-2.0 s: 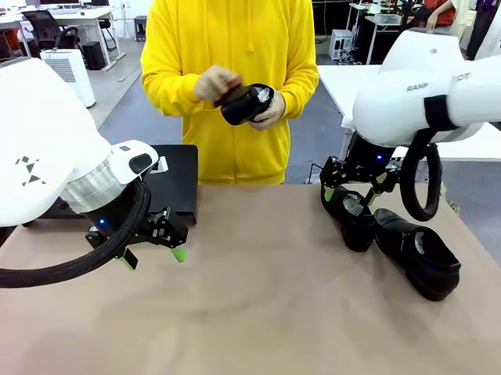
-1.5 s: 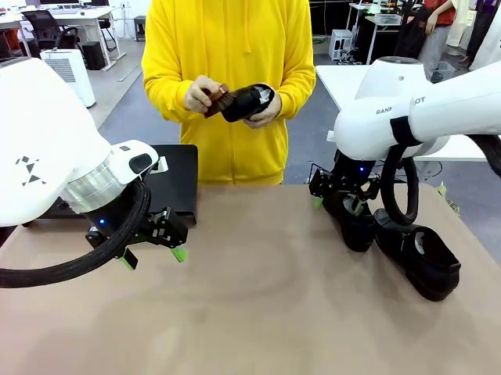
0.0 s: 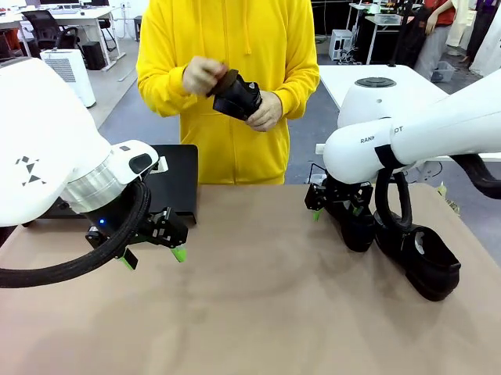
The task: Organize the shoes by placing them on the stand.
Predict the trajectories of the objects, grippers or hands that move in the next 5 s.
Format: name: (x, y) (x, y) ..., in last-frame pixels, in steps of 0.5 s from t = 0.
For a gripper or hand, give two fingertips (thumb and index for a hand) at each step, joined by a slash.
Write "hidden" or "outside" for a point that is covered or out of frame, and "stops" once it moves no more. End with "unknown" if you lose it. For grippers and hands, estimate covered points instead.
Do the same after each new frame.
black leather shoe: (349, 217) (349, 217) (349, 217) (349, 217) (349, 217) (334, 205) (309, 225) (288, 274) (281, 288) (276, 302) (276, 302)
black leather shoe: (238, 98) (247, 111) (252, 121) (251, 127) (248, 130) (246, 129) (247, 125) (250, 117) (251, 102) (256, 89) (275, 85)
brown wooden shoe brush: (222, 80) (220, 94) (222, 105) (231, 113) (236, 110) (230, 116) (219, 124) (214, 114) (220, 89) (231, 81) (249, 77)
hand on the left: (218, 70)/(224, 72) (220, 84)/(227, 88) (225, 96)/(233, 102) (235, 104)/(244, 112) (240, 100)/(249, 107) (233, 107)/(240, 116) (224, 114)/(226, 127) (220, 102)/(217, 117) (222, 79)/(222, 89) (232, 70)/(234, 77) (249, 63)/(258, 67)
hand on the right: (257, 92)/(247, 120) (261, 94)/(253, 116) (262, 97)/(255, 116) (259, 100)/(252, 122) (260, 100)/(256, 125) (258, 99)/(255, 124) (257, 97)/(253, 120) (260, 94)/(257, 113) (265, 87)/(262, 108) (274, 82)/(262, 109) (294, 83)/(261, 105)
robot's right gripper: (349, 217)/(316, 218) (348, 219)/(315, 220) (350, 218)/(316, 219) (348, 220)/(324, 222) (342, 221)/(335, 222) (336, 216)/(334, 216) (298, 215)/(297, 214) (278, 275)/(276, 275) (278, 285)/(267, 283) (281, 285)/(250, 277) (299, 262)/(257, 249)

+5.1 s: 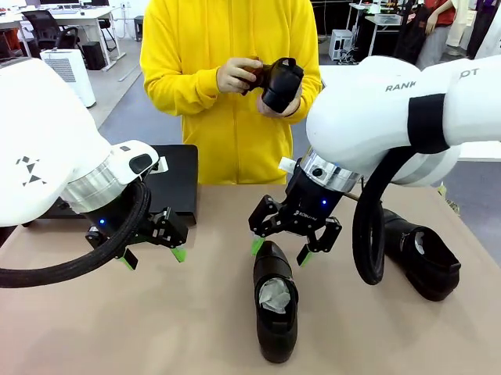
black leather shoe: (276, 302) (276, 302) (276, 302) (276, 302) (276, 302) (276, 302) (276, 302) (278, 302) (266, 306) (190, 257) (149, 236)
black leather shoe: (279, 84) (293, 86) (299, 90) (312, 94) (315, 97) (297, 103) (295, 109) (305, 110) (316, 106) (301, 100) (305, 90)
brown wooden shoe brush: (252, 76) (256, 75) (260, 77) (258, 80) (251, 94) (268, 92) (283, 86) (274, 99) (265, 112) (272, 88) (278, 79)
hand on the left: (253, 62)/(262, 65) (255, 61)/(265, 68) (260, 62)/(268, 72) (258, 66)/(265, 77) (251, 80)/(260, 89) (275, 77)/(287, 80) (290, 68)/(301, 71) (280, 82)/(291, 87) (268, 97)/(281, 101) (275, 73)/(289, 75) (276, 65)/(289, 68)
hand on the right: (298, 83)/(261, 105) (301, 88)/(269, 93) (302, 89)/(276, 95) (307, 82)/(292, 105) (315, 80)/(303, 113) (302, 80)/(295, 123) (307, 84)/(296, 126) (312, 87)/(303, 127) (319, 85)/(315, 126) (305, 83)/(292, 118) (309, 87)/(294, 110)
robot's left gripper: (182, 258)/(138, 264) (182, 258)/(138, 264) (207, 272)/(162, 275) (266, 302)/(220, 311) (273, 290)/(228, 296) (271, 314)/(229, 313) (264, 314)/(242, 313) (264, 314)/(262, 314) (252, 314)/(250, 313) (167, 271)/(165, 270) (115, 245)/(113, 245)
robot's right gripper: (298, 264)/(255, 251) (295, 265)/(252, 253) (327, 245)/(283, 231) (423, 236)/(377, 210) (410, 235)/(363, 211) stops

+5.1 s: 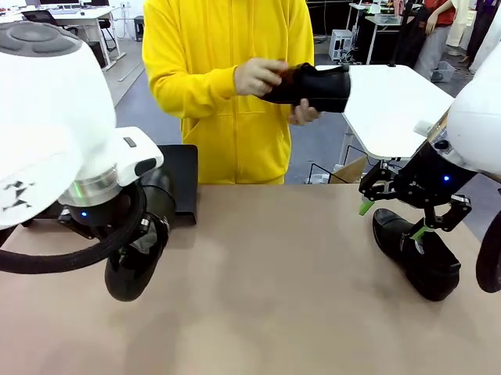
black leather shoe: (142, 233) (145, 237) (108, 199) (71, 180) (69, 168) (76, 159) (82, 160) (85, 164) (90, 173) stops
black leather shoe: (307, 87) (304, 77) (297, 80) (301, 79) (312, 78) (323, 78) (317, 88) (295, 103) (309, 100) (292, 115) (288, 119)
brown wooden shoe brush: (279, 78) (272, 79) (279, 69) (275, 73) (269, 77) (264, 81) (272, 84) (287, 79) (269, 101) (212, 122) (202, 124)
hand on the left: (276, 64)/(288, 67) (271, 66)/(283, 76) (278, 56)/(291, 60) (274, 60)/(288, 65) (269, 65)/(280, 75) (264, 69)/(273, 81) (273, 68)/(279, 73) (302, 60)/(296, 71) (273, 86)/(278, 100) (213, 111)/(217, 130) (203, 113)/(208, 133)
hand on the right: (311, 87)/(296, 108) (310, 87)/(294, 93) (307, 88)/(292, 96) (310, 88)/(294, 92) (317, 82)/(304, 95) (324, 77)/(313, 101) (323, 80)/(311, 109) (306, 83)/(296, 121) (309, 85)/(298, 119) (299, 92)/(279, 126) (294, 94)/(278, 127)
robot's left gripper: (120, 248)/(118, 248) (120, 249)/(118, 249) (77, 205)/(75, 205) (32, 186)/(30, 186) (52, 181)/(50, 180) (55, 176)/(53, 176) (61, 177)/(59, 177) (68, 178)/(66, 178) (77, 173)/(58, 175) (84, 165)/(47, 167) (85, 170)/(45, 172)

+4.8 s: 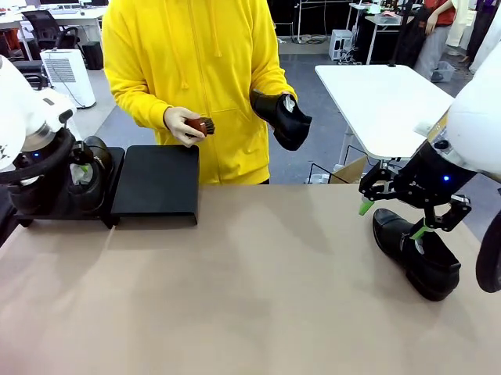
black leather shoe: (281, 118) (298, 121) (418, 198) (464, 235) (460, 247) stops
brown wooden shoe brush: (199, 127) (207, 120) (230, 124) (240, 127) (242, 128) (225, 125) (210, 123) (211, 123) (219, 124) (223, 124) (224, 123)
hand on the left: (200, 116)/(204, 137) (208, 109)/(214, 128) (234, 114)/(234, 134) (245, 117)/(243, 138) (246, 119)/(243, 139) (227, 116)/(228, 137) (210, 114)/(215, 134) (211, 115)/(217, 135) (216, 119)/(222, 138) (218, 120)/(226, 139) (219, 120)/(228, 139)
hand on the right: (291, 94)/(271, 125) (299, 95)/(290, 129) (414, 172)/(421, 193) (455, 205)/(468, 221) (447, 210)/(458, 224) (353, 191)/(361, 201) (281, 174)/(286, 182) (280, 175)/(285, 183) (285, 178)/(291, 185) (292, 179)/(298, 185) (294, 177)/(301, 184)
robot's left gripper: (85, 169)/(46, 171) (85, 169)/(45, 171) (119, 172)/(80, 173) (154, 214)/(116, 214) (137, 217)/(99, 218) stops
robot's right gripper: (410, 235)/(363, 211) (410, 235)/(363, 211) (410, 235)/(363, 211) (430, 261)/(375, 241) (477, 306)/(412, 289) (479, 305)/(413, 289) (489, 249)/(438, 257) (494, 227)/(462, 236) (487, 219)/(453, 228) (479, 228)/(452, 237) (478, 229)/(451, 238)

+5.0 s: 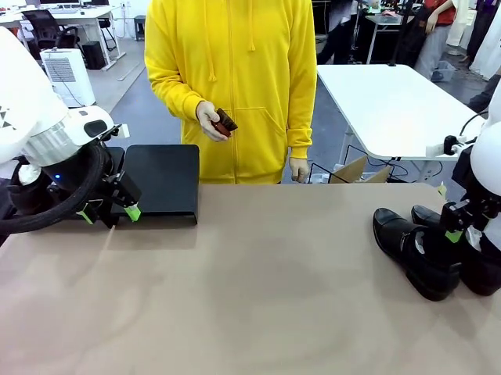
black leather shoe: (416, 255) (416, 255) (416, 255) (416, 255) (416, 254) (411, 243) (381, 240) (390, 236) (366, 223) (261, 268) (254, 275)
brown wooden shoe brush: (224, 123) (226, 123) (228, 124) (230, 123) (232, 119) (233, 122) (234, 130) (234, 131) (236, 128) (230, 129) (227, 129)
hand on the left: (219, 120)/(228, 139) (222, 120)/(230, 139) (221, 120)/(231, 140) (222, 119)/(233, 139) (225, 117)/(236, 136) (226, 120)/(237, 138) (231, 123)/(229, 146) (236, 120)/(223, 141) (237, 116)/(222, 138) (228, 121)/(229, 142) (224, 122)/(225, 143)
robot's right gripper: (478, 229)/(451, 238) (462, 237)/(438, 245) (458, 247)/(435, 254) (451, 255)/(431, 261) (439, 262)/(437, 262) (437, 251)/(435, 251) (405, 244)/(403, 244) (423, 241)/(421, 241) (384, 233)/(382, 233) (280, 280)/(278, 280) (257, 298)/(255, 297)

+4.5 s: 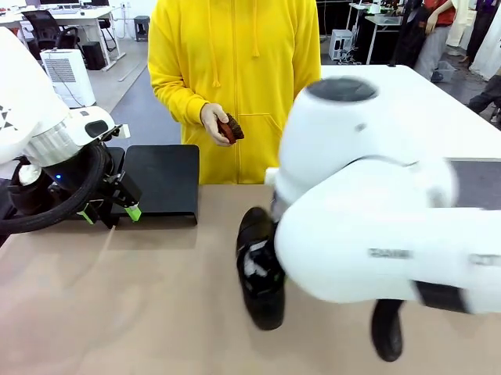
black leather shoe: (261, 268) (254, 275) (246, 282) (240, 288) stops
hand on the left: (228, 121)/(229, 142) (224, 122)/(225, 143) (221, 123)/(220, 143) (218, 124)/(217, 143) (218, 124)/(218, 141) (218, 123)/(218, 141) (219, 122)/(219, 141) (220, 122)/(222, 140) (221, 121)/(222, 140) (222, 122)/(222, 140) outside
robot's left gripper: (136, 218)/(98, 219) (136, 218)/(98, 219) (136, 218)/(98, 219) (136, 218)/(98, 219) (136, 218)/(98, 219) (136, 218)/(98, 219) (172, 224)/(133, 227) (244, 227)/(202, 233) (246, 227)/(203, 234) (311, 261)/(261, 272) (306, 277)/(259, 286)
robot's right gripper: (280, 280)/(278, 280) (257, 298)/(255, 297) (267, 289)/(247, 286) (285, 276)/(243, 268) (287, 279)/(243, 270) (287, 279)/(243, 270) (362, 234)/(318, 213) (403, 237)/(359, 213) stops

